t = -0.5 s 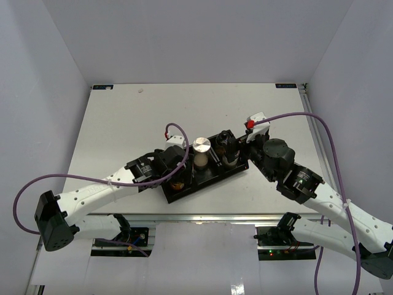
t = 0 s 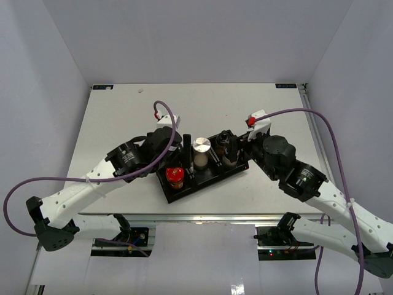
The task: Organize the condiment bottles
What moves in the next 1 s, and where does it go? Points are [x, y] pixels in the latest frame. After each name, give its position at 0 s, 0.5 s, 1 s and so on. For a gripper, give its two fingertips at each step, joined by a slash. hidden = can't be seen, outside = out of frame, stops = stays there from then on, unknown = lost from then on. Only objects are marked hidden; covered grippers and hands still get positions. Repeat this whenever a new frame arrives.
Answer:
robot's left gripper: [168, 155]/[191, 157] [170, 133]/[192, 137] [170, 137]/[192, 141]
robot's right gripper: [225, 142]/[247, 132] [230, 139]/[252, 132] [237, 138]/[259, 132]

